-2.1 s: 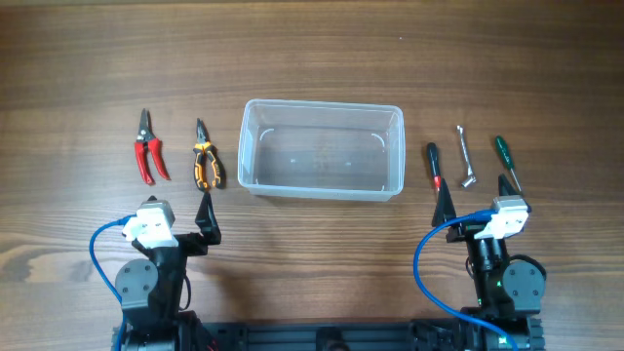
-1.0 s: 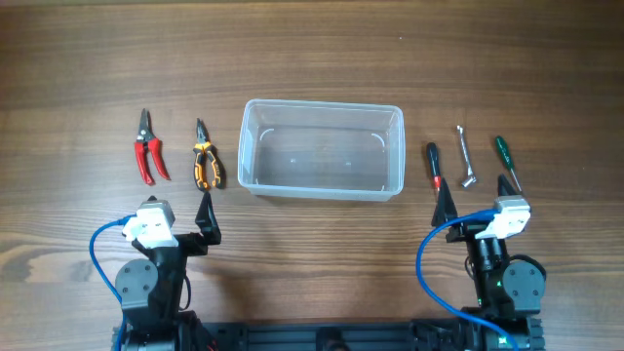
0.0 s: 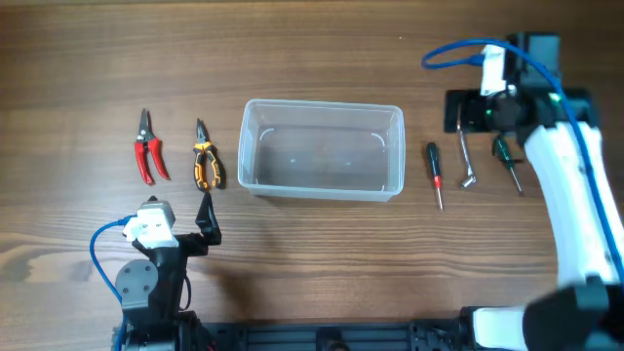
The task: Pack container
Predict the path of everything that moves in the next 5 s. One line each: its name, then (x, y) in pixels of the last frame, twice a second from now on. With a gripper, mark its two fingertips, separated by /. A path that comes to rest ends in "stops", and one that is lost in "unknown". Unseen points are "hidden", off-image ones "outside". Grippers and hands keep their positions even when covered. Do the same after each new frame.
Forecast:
black and red screwdriver: (435, 173) (435, 173) (436, 173) (439, 163) (443, 149) (447, 136) (372, 131) (323, 160) (323, 169) stops
robot's right gripper: (448, 114)/(500, 112) (446, 137)/(468, 136) (434, 158)/(449, 157) (429, 165)/(443, 164) (429, 165)/(436, 165) (444, 132)/(447, 131) (337, 134)/(338, 130) (316, 169)/(317, 164) (314, 150)/(326, 134) (482, 124)/(507, 123) (449, 168)/(472, 167)

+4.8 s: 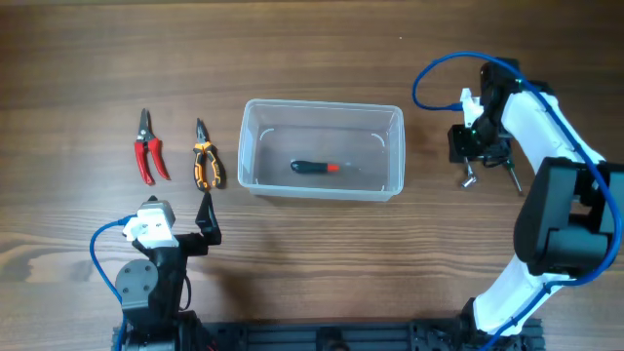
silver socket wrench: (467, 158) (463, 159) (452, 152) (413, 112) (372, 120) (336, 149) (326, 151) stops
robot's right gripper: (453, 159)/(477, 158) (450, 162)/(470, 160) (461, 164)/(461, 164) (457, 87)/(457, 87) (333, 132)/(333, 132) (336, 150)/(336, 149) (341, 149)/(342, 146) (359, 123)/(373, 113) (526, 123)/(548, 125) (502, 140)/(523, 138) (496, 155)/(502, 155)

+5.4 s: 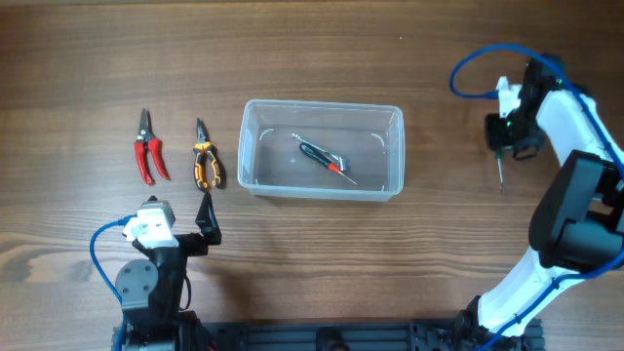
green screwdriver: (498, 157) (397, 113) (345, 142) (336, 160) (335, 162) (333, 162) (333, 162) (333, 162) stops
robot's left gripper: (156, 197)/(206, 194) (156, 197)/(206, 194) (156, 197)/(206, 194) (156, 197)/(206, 194) (156, 197)/(206, 194) (156, 197)/(206, 194) (156, 197)/(206, 194) (154, 195)/(202, 189) (161, 164)/(207, 145) (177, 167)/(195, 161) (192, 169)/(210, 167)
robot's right gripper: (494, 145)/(498, 144) (405, 86)/(409, 83) (328, 141)/(330, 136) (325, 165)/(331, 151) (427, 46)/(460, 36) (602, 62)/outside stops

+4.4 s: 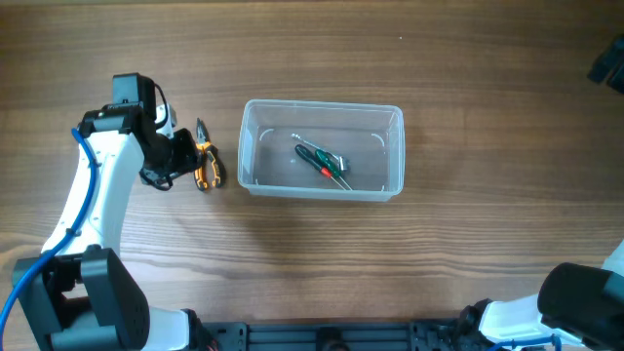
orange and black pliers: (207, 158) (207, 158) (207, 158) (243, 156) (302, 152) (334, 151) (324, 156) (315, 161) stops
robot's left gripper: (183, 171)/(198, 165) (186, 172)/(203, 169) (199, 169)/(210, 167) (190, 116)/(192, 116) (315, 109)/(316, 111) (311, 148)/(311, 149) (307, 134)/(311, 157) (228, 87)/(250, 99) (145, 132)/(157, 128) (146, 174)/(158, 165) (150, 154)/(162, 145)

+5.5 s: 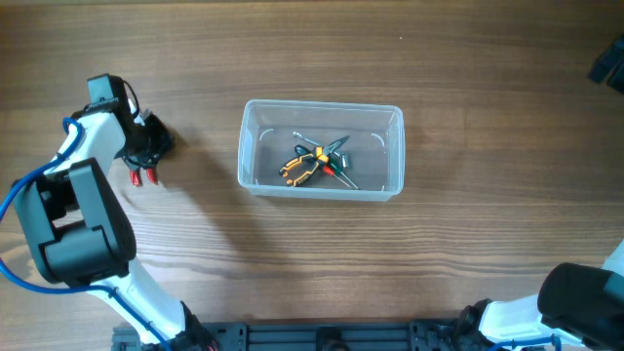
red-handled snips: (144, 149) (143, 149) (143, 149) (142, 149) (142, 149) (141, 149) (141, 149) (141, 148) (216, 123) (332, 91) (328, 128)
robot's left gripper: (162, 155)/(173, 146) (142, 145)/(156, 136) (148, 152)/(163, 145) (150, 160)/(167, 154) (143, 156)/(161, 151) (138, 152)/(156, 148) (136, 161)/(153, 157) (150, 158)/(152, 158) (131, 97)/(132, 97) (329, 106)/(329, 106) (313, 143)/(315, 150)

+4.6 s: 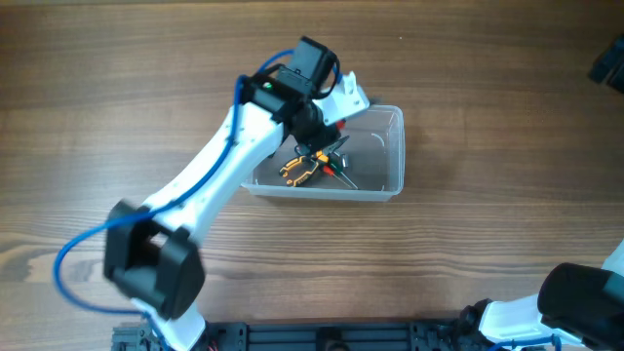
red-handled snips: (334, 116) (327, 131) (323, 137) stops
robot's left gripper: (328, 127)/(328, 127) (310, 135)/(317, 158) (287, 59)/(325, 100) (107, 84)/(166, 63) (107, 84)/(166, 63) outside/(54, 161) (125, 191)/(180, 179) (150, 202)/(198, 191) stops

